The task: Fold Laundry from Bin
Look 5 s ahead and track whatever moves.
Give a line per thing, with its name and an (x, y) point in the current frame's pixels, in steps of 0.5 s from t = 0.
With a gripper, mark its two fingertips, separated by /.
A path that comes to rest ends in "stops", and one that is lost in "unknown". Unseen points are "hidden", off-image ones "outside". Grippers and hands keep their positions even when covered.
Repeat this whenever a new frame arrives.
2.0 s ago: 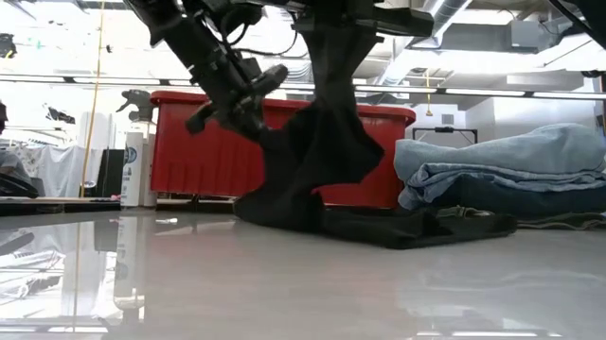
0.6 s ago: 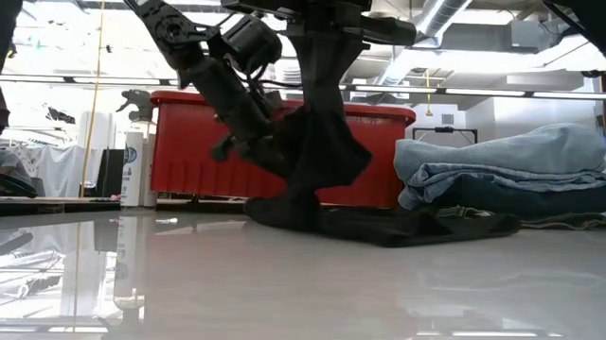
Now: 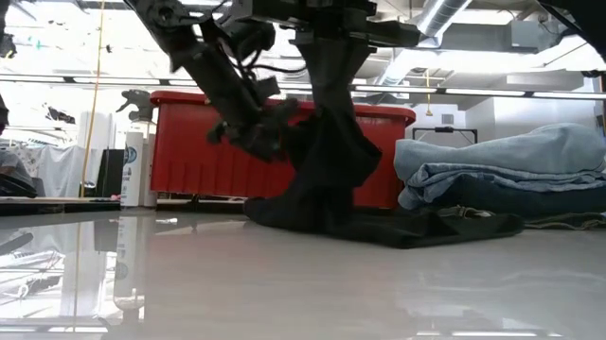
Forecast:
black boxer briefs: (348, 195) (348, 198) (348, 200) (330, 200) (323, 211) (308, 216) (303, 216) (348, 223) (367, 226) (371, 227) (372, 227)
robot's left gripper: (277, 160)/(288, 159) (252, 173)/(259, 173) (248, 195)/(251, 196) (225, 232)/(225, 233) (199, 231)/(199, 231) (182, 229)/(182, 229) (176, 229)/(176, 229) (197, 237)/(197, 237) (201, 230)/(201, 230) (204, 228)/(204, 228) (209, 226)/(209, 226)
robot's right gripper: (329, 114)/(330, 114) (328, 123)/(329, 123) (329, 131)/(330, 131) (332, 129)/(333, 129) (324, 132)/(336, 131) (334, 151)/(348, 146) (363, 61)/(371, 63) (363, 82)/(371, 90) (305, 102)/(315, 114) (313, 169)/(334, 183) (313, 199)/(335, 210)

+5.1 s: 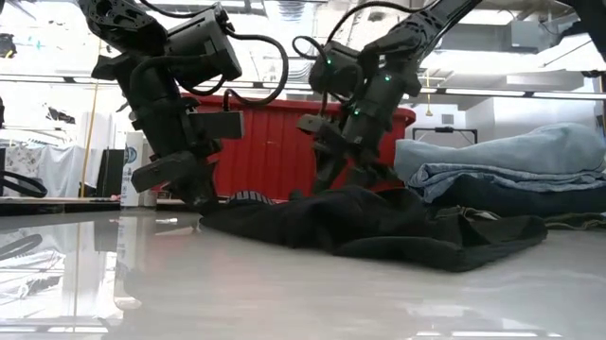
black boxer briefs: (372, 227) (369, 225) (357, 218) (352, 218) (351, 218) (349, 217) stops
robot's left gripper: (209, 226)/(209, 226) (212, 225)/(212, 225) (213, 225)/(213, 225) (214, 224)/(214, 224) (212, 224)/(212, 224) (209, 219)/(209, 219) (210, 218)/(210, 218) (226, 173)/(226, 173) (247, 131)/(247, 131) (270, 149)/(270, 149) (235, 193)/(235, 193)
robot's right gripper: (312, 199)/(335, 210) (309, 178)/(310, 178) (304, 168)/(304, 168) (275, 201)/(278, 202) (267, 190)/(276, 194) (275, 174)/(287, 183) (272, 197)/(273, 197) (270, 218)/(270, 218) (267, 182)/(270, 183) (321, 139)/(323, 141) (341, 96)/(342, 101)

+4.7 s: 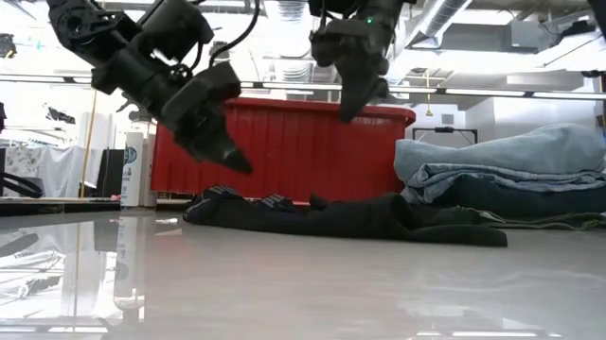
black boxer briefs: (345, 217) (345, 217) (350, 218) (354, 218) (355, 217) (360, 214) (365, 212) (361, 215) (360, 216) (360, 216) (369, 213)
robot's left gripper: (255, 169)/(255, 169) (235, 193)/(235, 193) (232, 224)/(232, 224) (231, 226)/(231, 226) (231, 226)/(231, 226) (231, 227)/(231, 227) stops
robot's right gripper: (343, 118)/(344, 120) (334, 96)/(337, 103) (319, 134)/(325, 142) (331, 201)/(339, 200) (354, 207)/(355, 207) (405, 176)/(405, 176) (449, 160)/(449, 160) (447, 157)/(451, 151) (456, 120)/(479, 130) (452, 195)/(476, 199) (436, 231)/(461, 235)

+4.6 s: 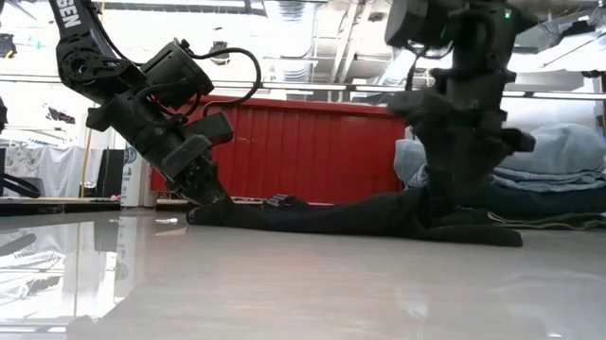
black boxer briefs: (360, 216) (371, 213) (383, 209) (382, 212) (371, 221) (373, 222) (373, 222) (373, 222) (373, 222) (386, 223) (389, 206)
robot's left gripper: (228, 230)/(228, 230) (227, 230)/(227, 230) (227, 230)/(227, 230) (227, 230)/(227, 230) (227, 230)/(227, 230) (229, 192)/(229, 192) (292, 80)/(292, 79) (372, 106)/(370, 99) (363, 158)/(363, 158) (354, 205)/(352, 210) (354, 214)/(355, 218)
robot's right gripper: (440, 198)/(464, 204) (438, 234)/(461, 238) (473, 199)/(476, 199) (521, 165)/(534, 171) (500, 146)/(509, 162) (456, 209)/(461, 212) (487, 170)/(481, 175) (530, 187)/(503, 189) (501, 253)/(481, 234) (529, 255)/(528, 254) (467, 156)/(467, 156)

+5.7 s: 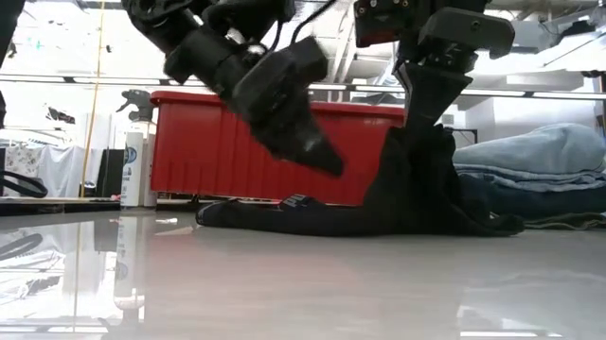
black boxer briefs: (385, 198) (371, 193) (350, 190) (317, 190) (299, 192) (289, 196) (284, 201) (279, 205) stops
robot's left gripper: (346, 165)/(348, 159) (348, 208)/(355, 207) (333, 237)/(340, 241) (335, 241)/(340, 247) (329, 247)/(332, 254) (308, 230)/(306, 235) (260, 228)/(250, 234) (227, 120)/(214, 114) (272, 101)/(272, 98) (274, 163)/(274, 172) (273, 166)/(275, 175)
robot's right gripper: (414, 144)/(413, 144) (392, 122)/(392, 122) (366, 118)/(366, 118) (311, 112)/(311, 112) (283, 145)/(281, 147) (298, 79)/(290, 96) (344, 73)/(330, 97) (356, 135)/(334, 143) (362, 167)/(339, 166) (355, 203)/(336, 193) (334, 169)/(333, 169)

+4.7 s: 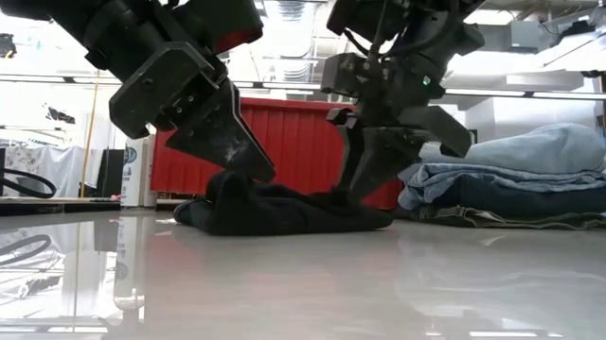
black boxer briefs: (276, 208) (278, 207) (279, 206) (279, 207) (278, 209) (276, 211) (276, 211) (276, 212) (277, 212) (281, 189) (300, 135)
robot's left gripper: (273, 165)/(273, 174) (272, 169)/(274, 176) (263, 173)/(265, 179) (248, 128)/(253, 133) (264, 127)/(274, 130) (224, 188)/(230, 192) (217, 196)/(223, 200) (216, 198)/(221, 202) (217, 198)/(222, 202) (239, 135)/(244, 128) (211, 4)/outside
robot's right gripper: (350, 202)/(339, 195) (302, 134)/(302, 134) (317, 169)/(318, 170) (300, 152)/(303, 159) (329, 124)/(322, 141) (325, 153)/(310, 158) (301, 200)/(274, 181) (284, 234)/(265, 211) (305, 278)/(293, 263) (284, 215)/(284, 215) (286, 78)/(286, 78)

